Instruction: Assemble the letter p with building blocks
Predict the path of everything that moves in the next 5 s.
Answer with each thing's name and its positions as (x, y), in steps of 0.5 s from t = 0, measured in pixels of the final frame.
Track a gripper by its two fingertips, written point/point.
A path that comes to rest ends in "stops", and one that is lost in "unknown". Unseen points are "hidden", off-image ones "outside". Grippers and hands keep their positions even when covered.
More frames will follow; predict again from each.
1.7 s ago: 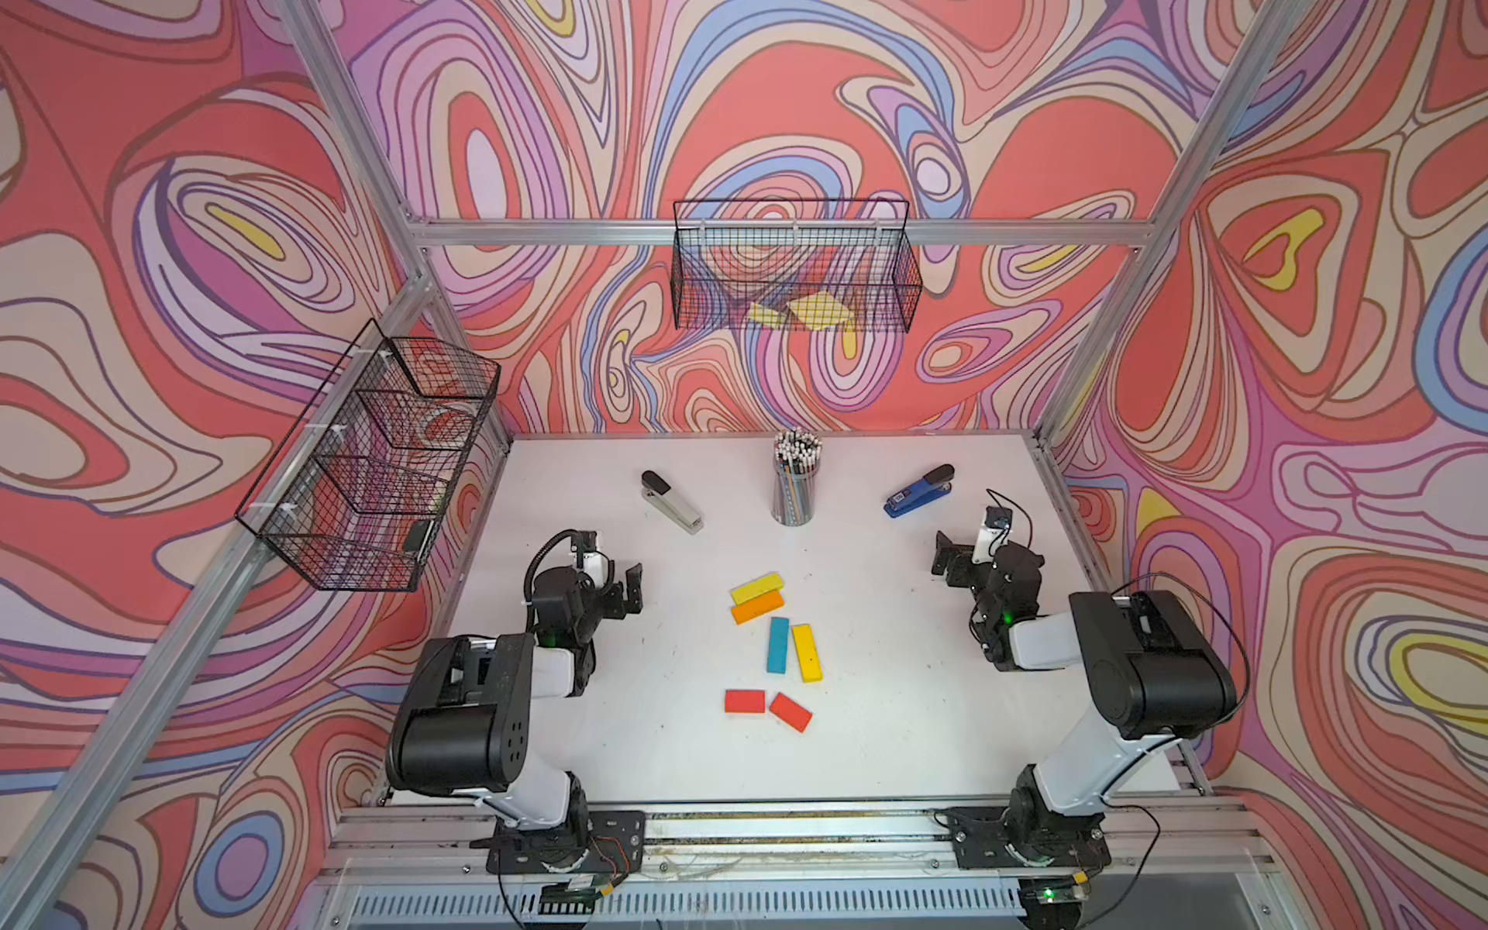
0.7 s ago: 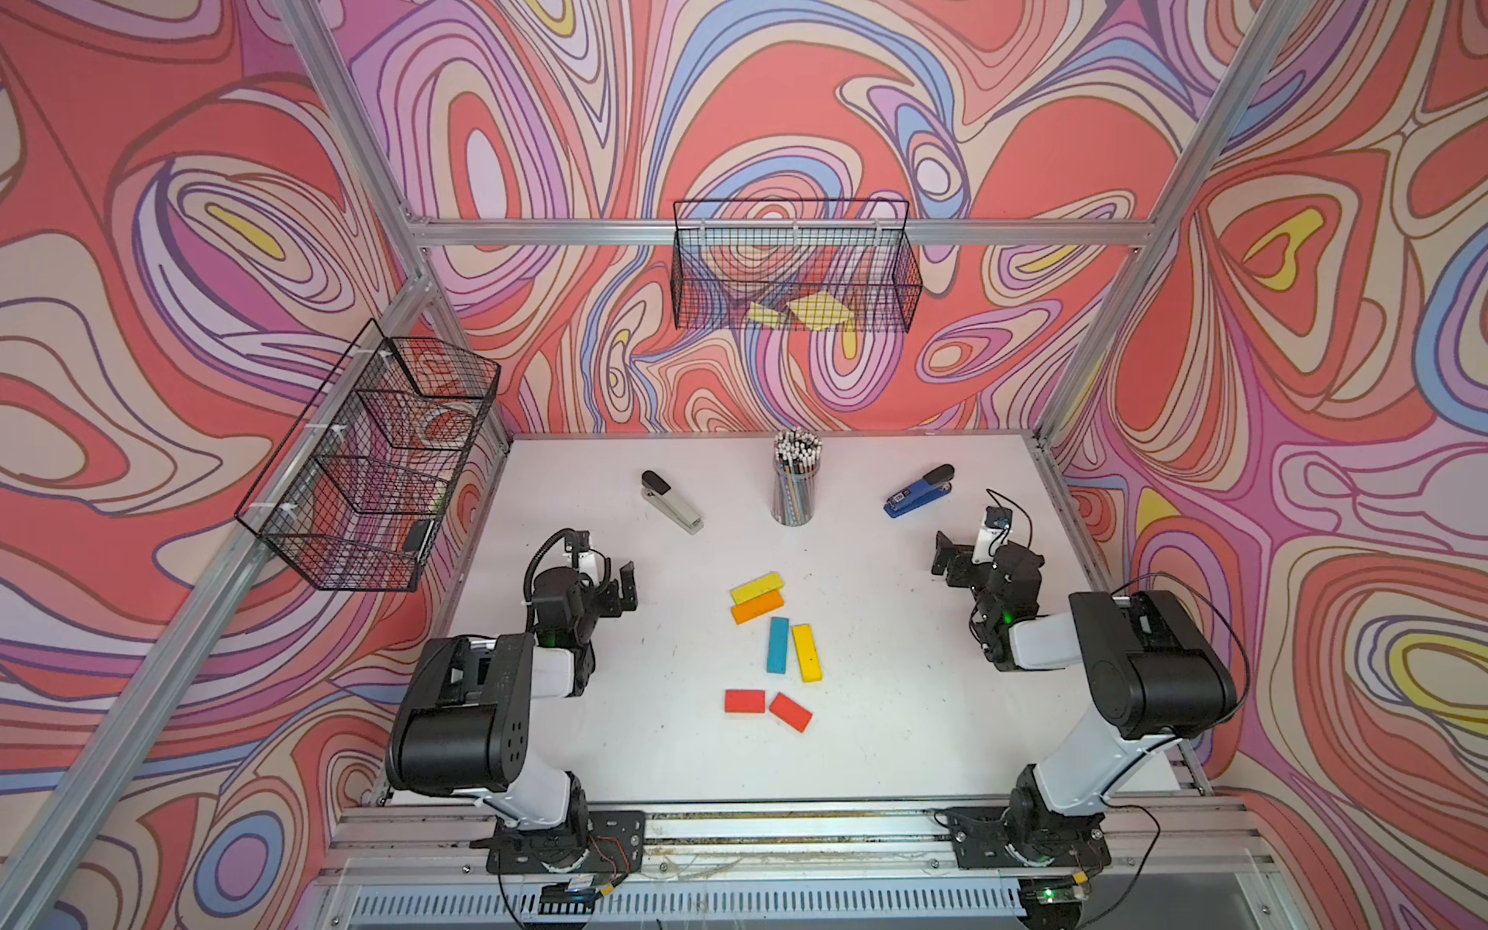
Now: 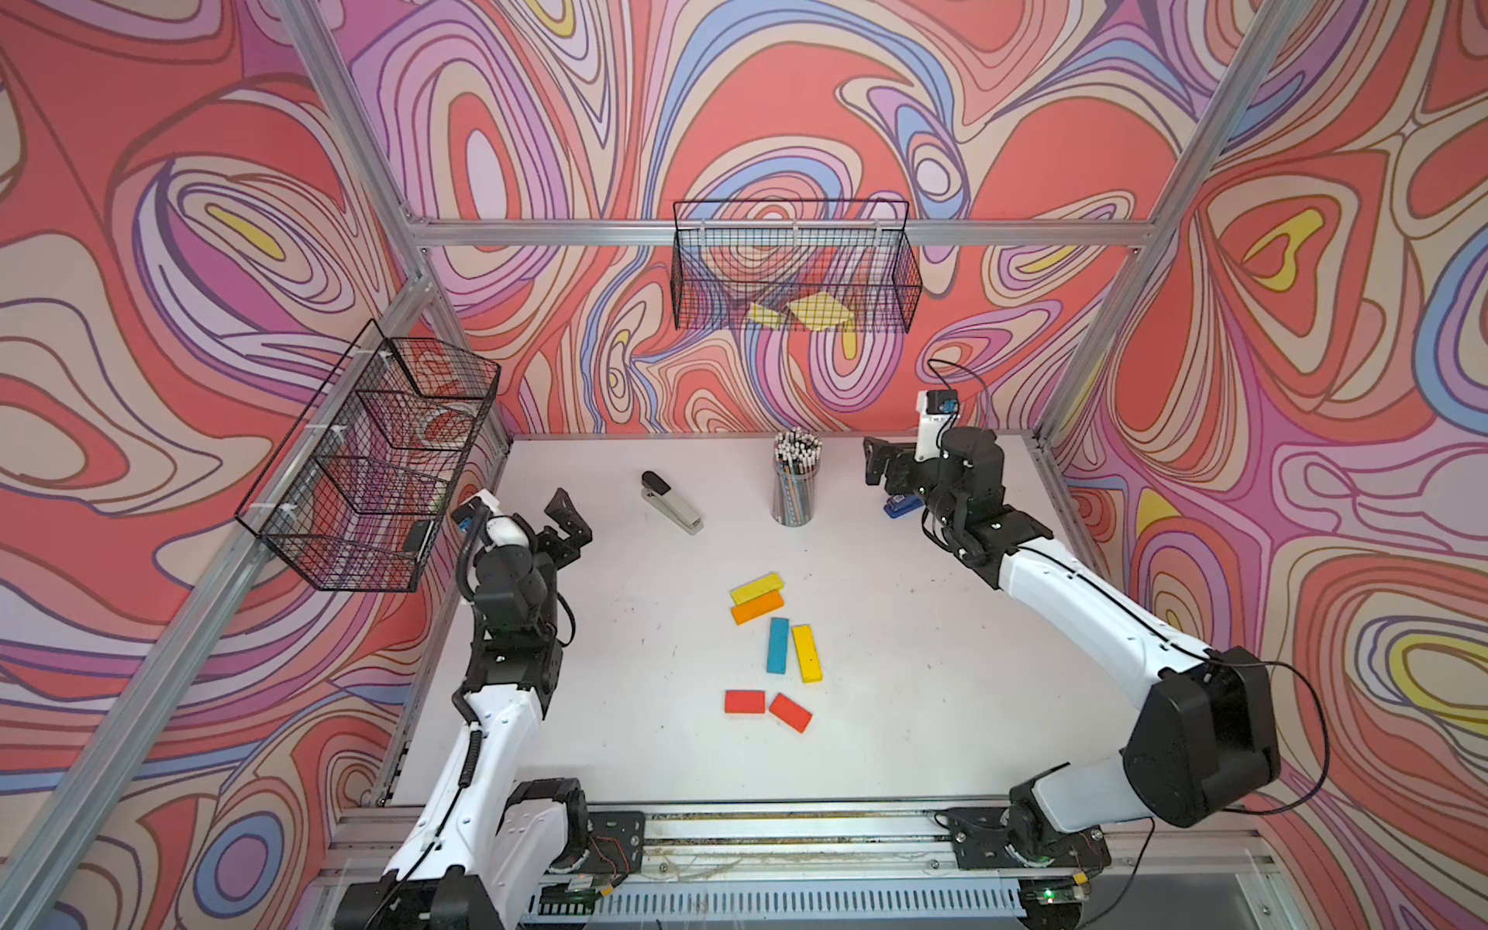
orange block: (758, 607) (758, 607) (758, 607) (716, 630) stops
lemon yellow block: (756, 588) (756, 588) (756, 588) hidden hidden hidden (756, 588) (763, 577) (770, 569) stops
robot's left gripper: (511, 522)/(563, 491) (609, 539)/(667, 527) (606, 544)/(664, 532) stops
robot's right gripper: (867, 441)/(923, 440) (797, 570)/(840, 569) (755, 598)/(796, 596) (698, 619)/(738, 610) (726, 606)/(766, 572) (744, 612)/(775, 571) (733, 584)/(766, 547) (745, 579)/(772, 554) (754, 576)/(764, 566) (768, 573)/(773, 559) (771, 570)/(773, 555)

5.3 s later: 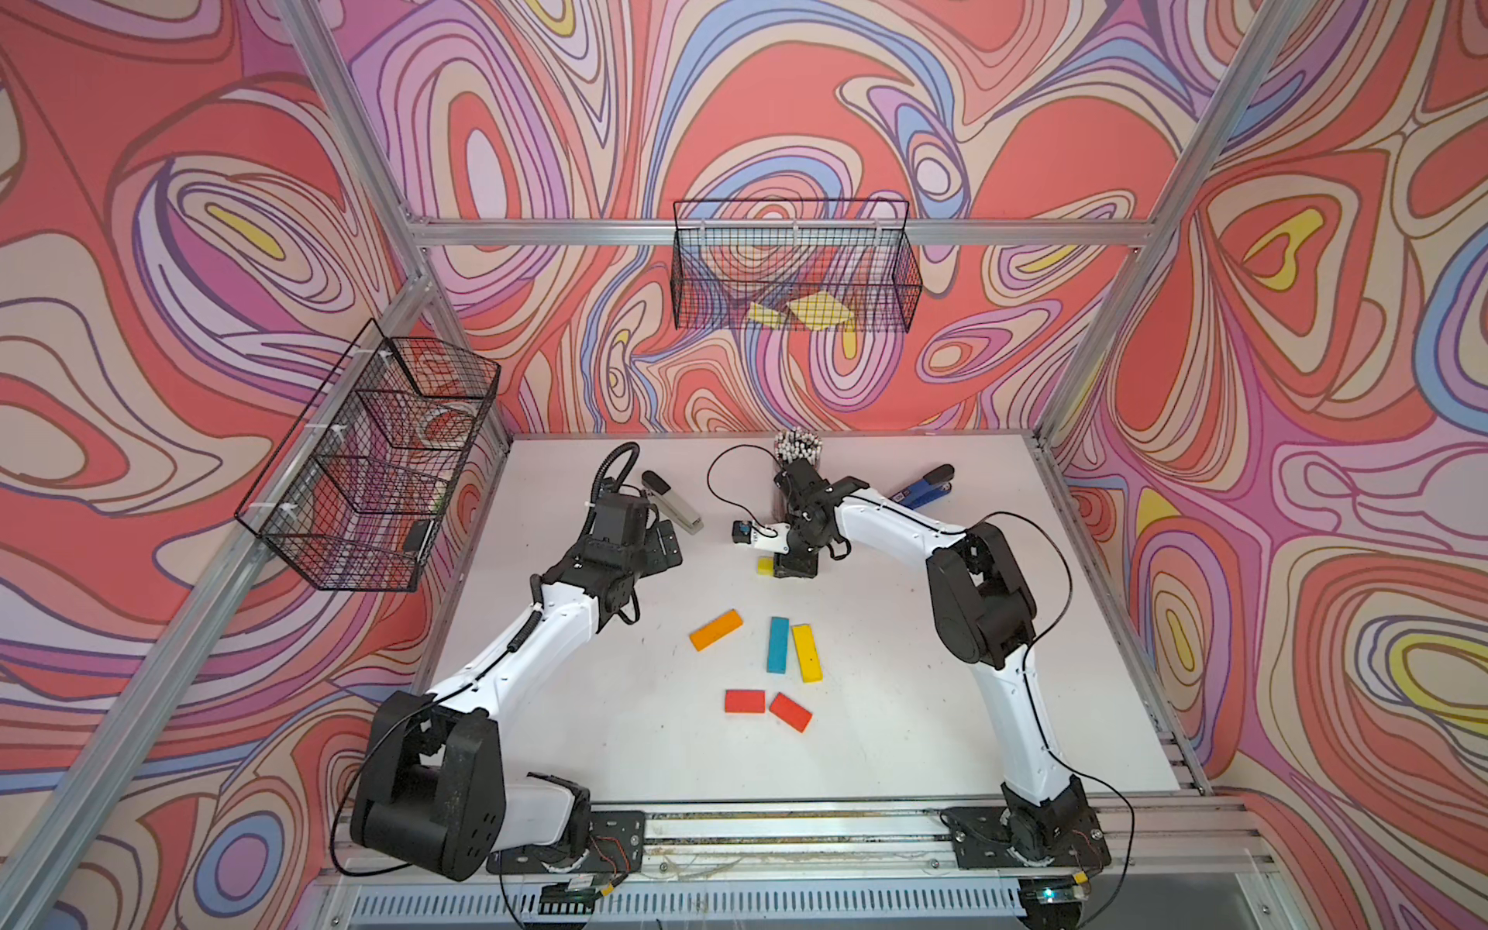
golden yellow block: (807, 651) (807, 651) (807, 651) (807, 652) (810, 653) (814, 649) (828, 616) (823, 593) (817, 586) (816, 584) hidden
robot's right gripper: (777, 577)/(778, 558) (769, 584)/(776, 556) (760, 514)/(793, 493) (783, 650)/(821, 637) (793, 664)/(827, 656) (802, 652)/(818, 648) (819, 615)/(835, 614) (813, 594)/(828, 594) (805, 584)/(826, 585) (800, 584)/(836, 583) (753, 632)/(790, 626)

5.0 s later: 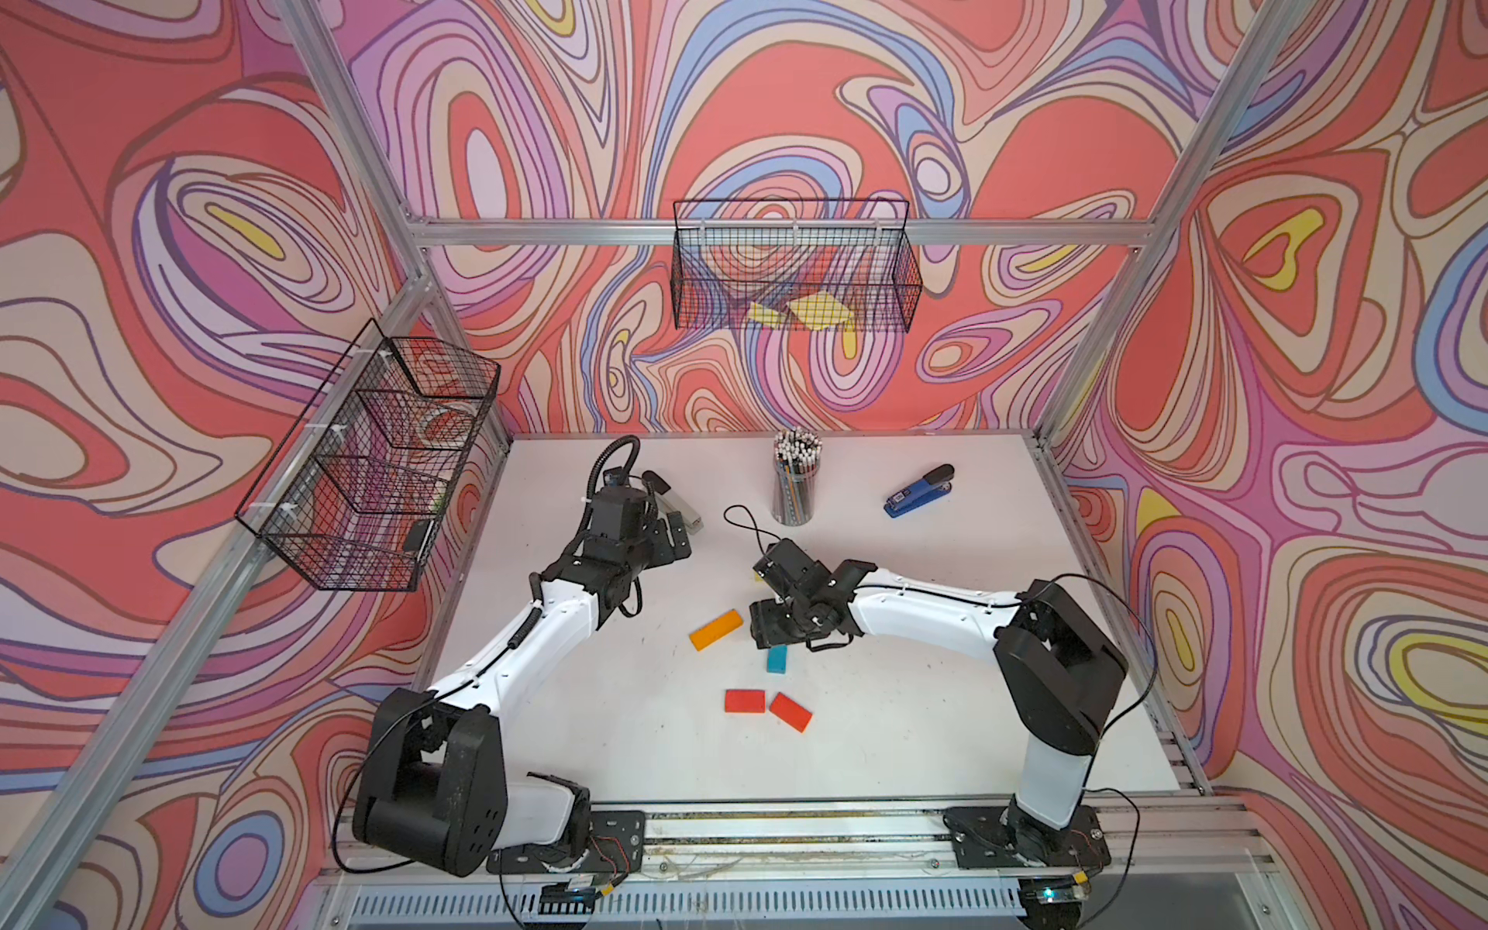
teal block: (777, 644) (777, 644) (784, 642) (787, 639) (793, 637) (807, 623) stops
robot's right gripper: (753, 632)/(790, 626) (763, 639)/(792, 636) (769, 632)/(785, 626) (766, 640)/(784, 625) (775, 636)/(784, 622) stops

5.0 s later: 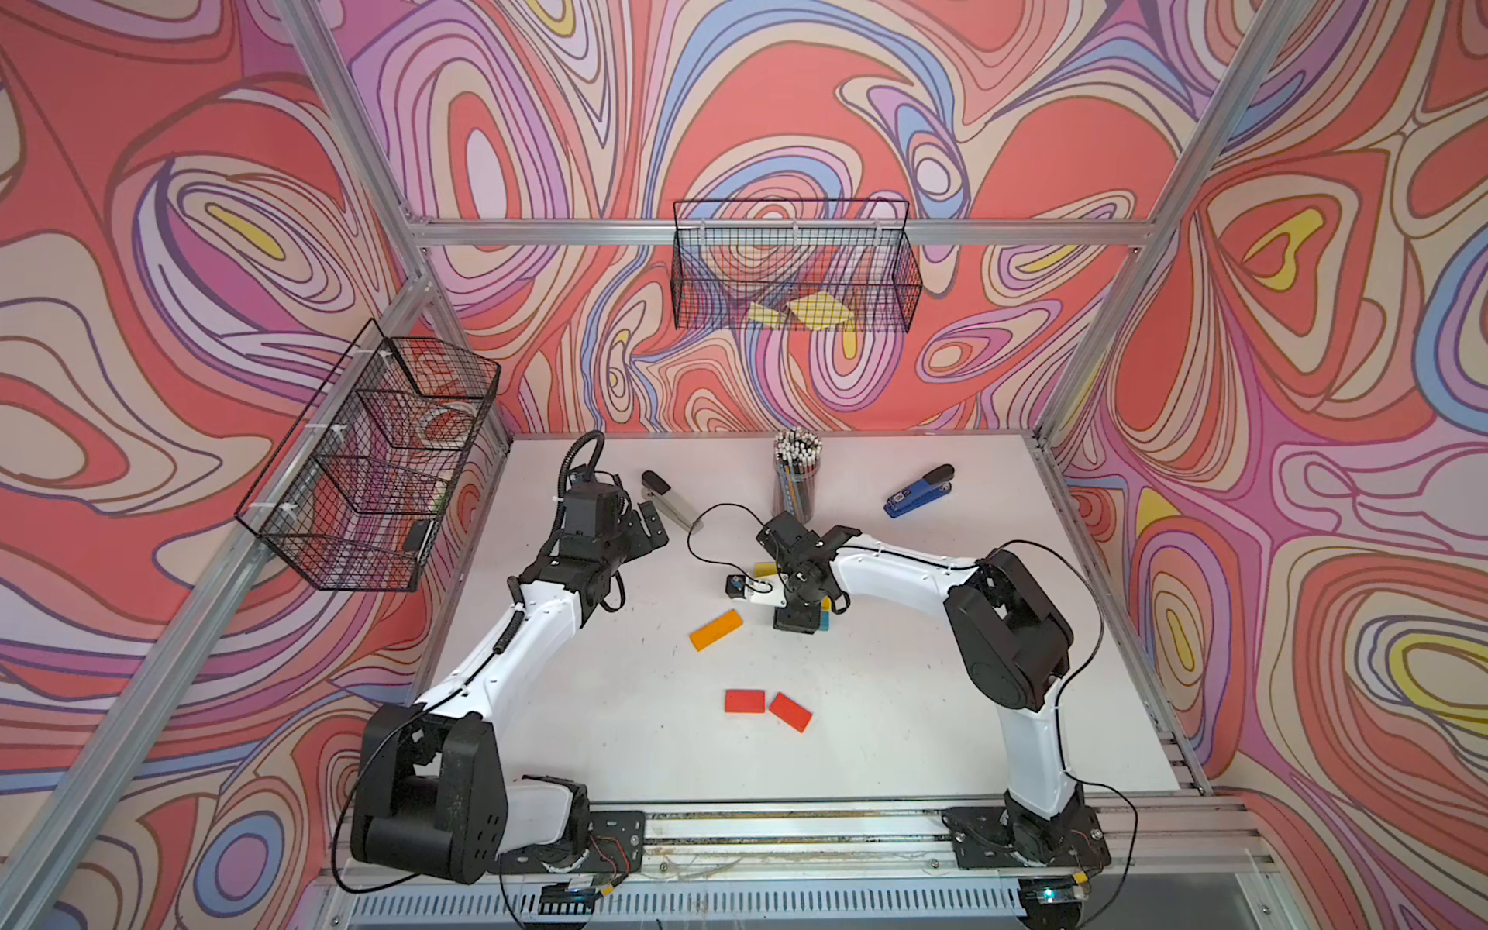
orange block: (716, 630) (716, 630) (716, 630) (716, 630) (727, 624) (739, 617) (750, 614) (756, 607) stops
robot's left gripper: (603, 535)/(656, 515) (635, 542)/(691, 537) (687, 600)/(734, 617) (696, 615)/(738, 636) (719, 621)/(730, 626) (734, 609)/(749, 611) (744, 607)/(760, 607) (753, 599)/(767, 599) (751, 597)/(775, 597) (748, 589)/(784, 587) (750, 614)/(784, 612)
robot's right gripper: (784, 631)/(786, 599) (769, 578)/(801, 541) (808, 579)/(854, 577) (820, 578)/(867, 582) (833, 578)/(881, 582) (855, 574)/(904, 581) stops

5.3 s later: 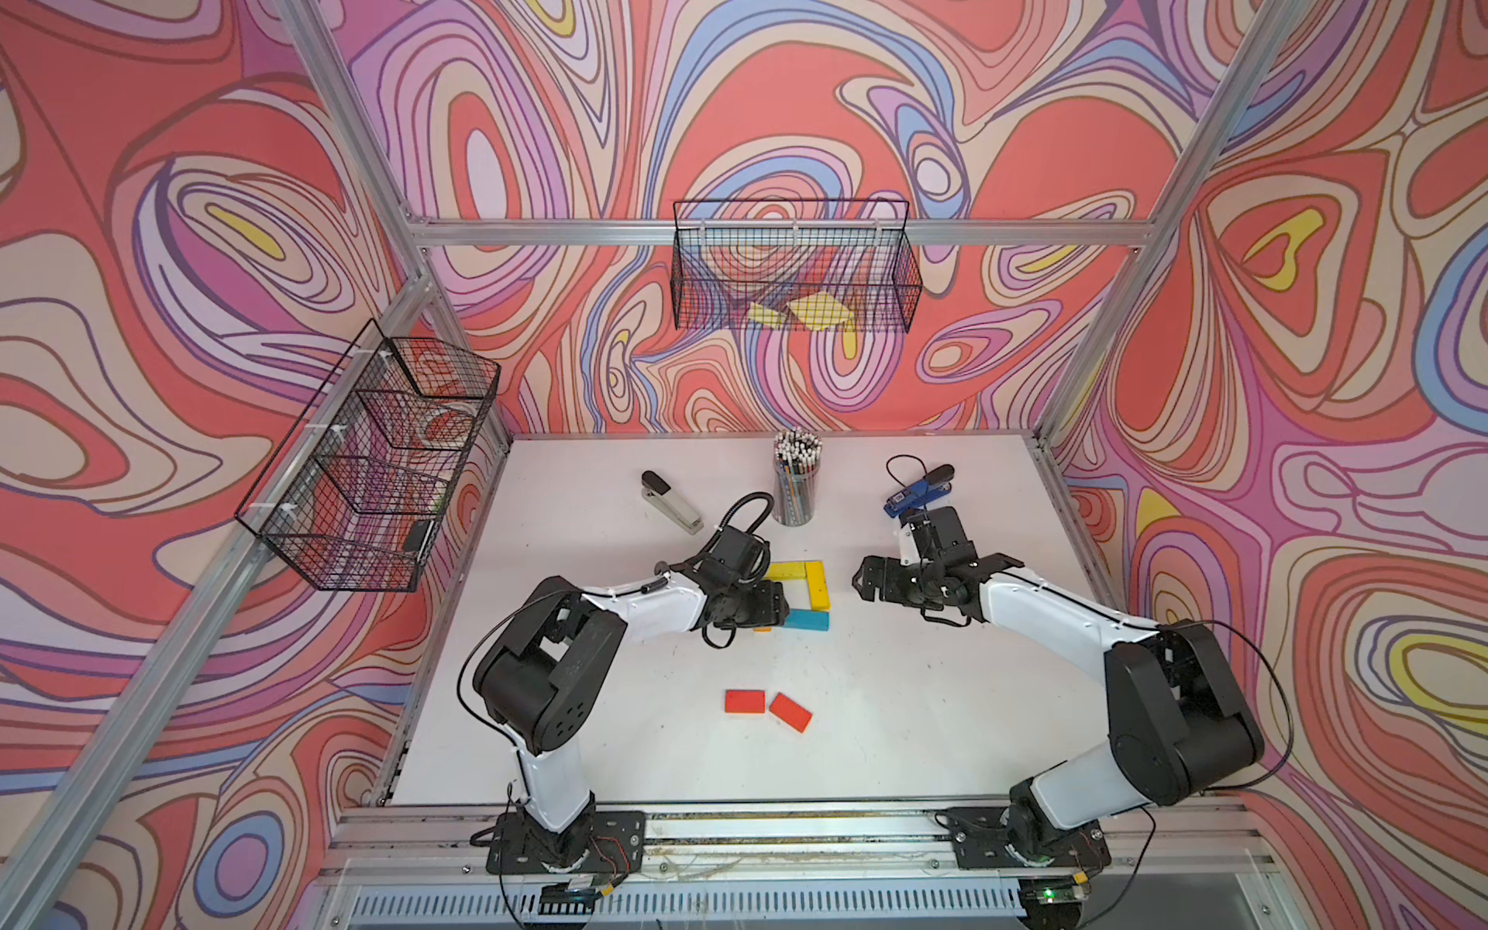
robot's left gripper: (755, 614)/(789, 611) (746, 608)/(780, 604) (703, 551)/(745, 541) (685, 534)/(729, 525) (683, 534)/(727, 525) (697, 595)/(740, 584) (730, 604)/(769, 592) (743, 607)/(779, 595) (751, 603)/(787, 590) stops
robot's right gripper: (854, 582)/(901, 589) (848, 593)/(891, 600) (790, 627)/(833, 629) (780, 629)/(823, 635) (776, 621)/(819, 626) (789, 607)/(834, 612) (809, 584)/(852, 595) (812, 588)/(854, 598) (813, 592)/(855, 603) stops

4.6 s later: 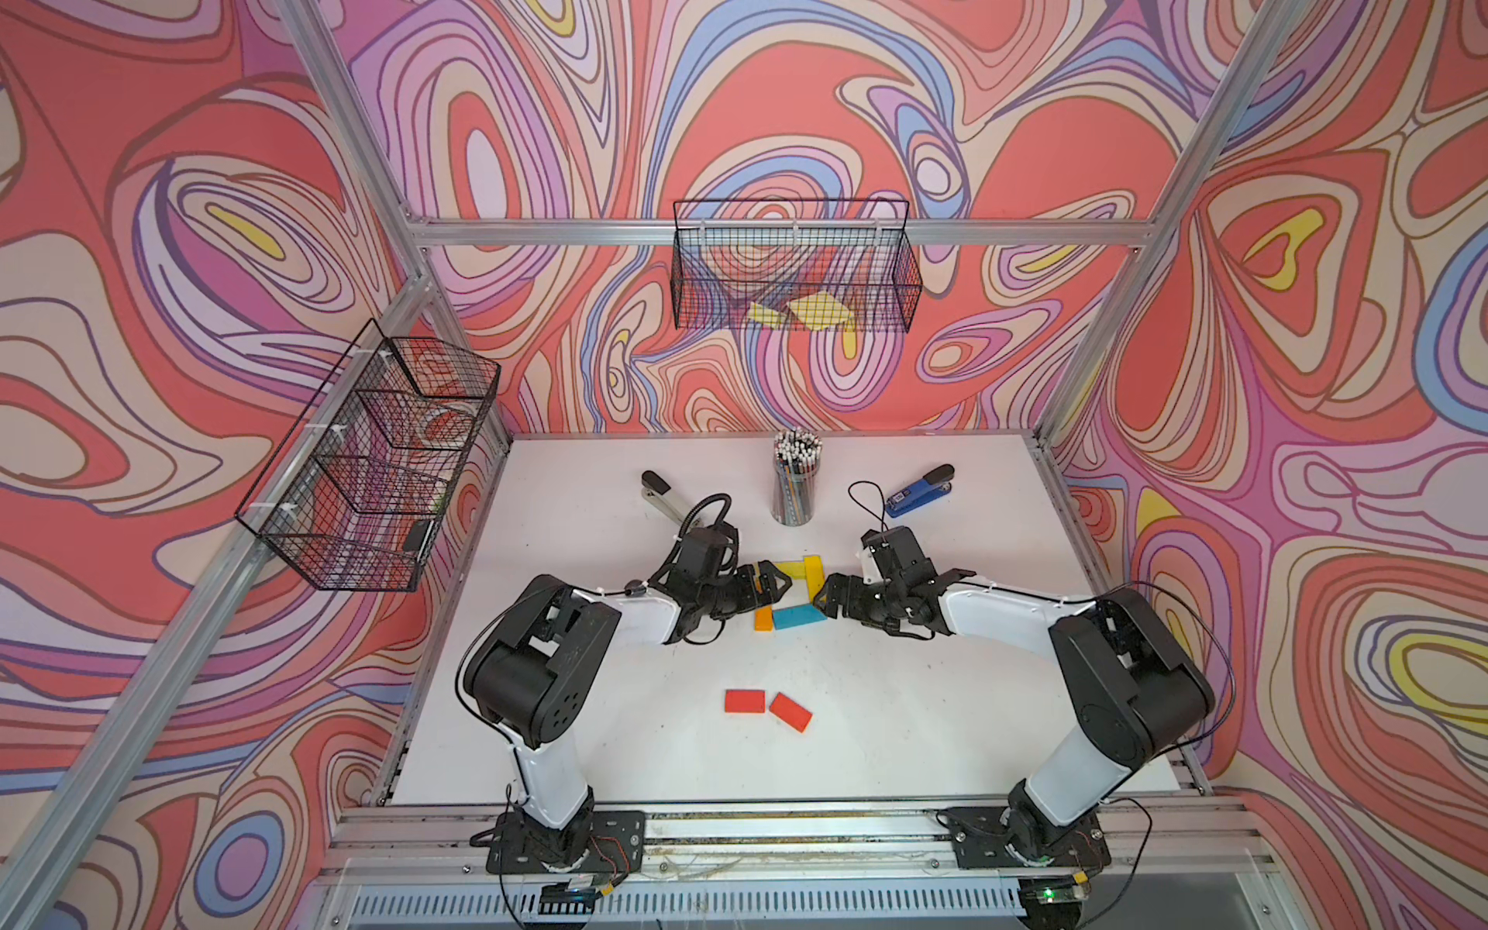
robot's left gripper: (756, 596)/(791, 583) (751, 600)/(787, 587) (757, 613)/(793, 601) (754, 611)/(791, 599) (678, 514)/(721, 499) (650, 524)/(694, 508) (629, 521)/(672, 501) (631, 523)/(673, 503) (632, 524)/(674, 504) stops
robot's right gripper: (815, 602)/(856, 613) (814, 602)/(855, 613) (814, 602)/(855, 613) (811, 606)/(853, 614) (763, 612)/(810, 601) (739, 647)/(784, 635) (726, 660)/(770, 648) (722, 648)/(767, 638) (724, 642)/(768, 632) (734, 648)/(779, 637) (740, 640)/(785, 632)

